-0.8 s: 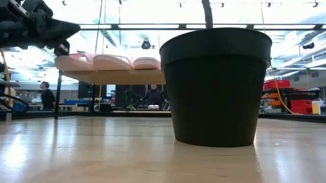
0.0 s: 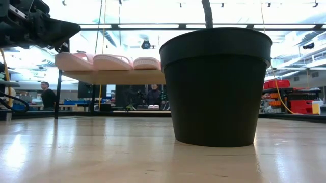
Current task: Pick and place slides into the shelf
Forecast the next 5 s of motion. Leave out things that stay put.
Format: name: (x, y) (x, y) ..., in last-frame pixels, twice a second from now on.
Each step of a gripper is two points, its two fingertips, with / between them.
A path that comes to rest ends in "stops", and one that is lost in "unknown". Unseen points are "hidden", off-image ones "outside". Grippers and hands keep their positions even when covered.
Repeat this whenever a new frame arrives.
robot's right gripper: outside outside outside outside outside (257, 23)/(257, 23) (252, 35)/(252, 35) (256, 30)/(256, 30) (255, 39)/(255, 39) (261, 45)/(261, 45) (262, 45)/(261, 46)

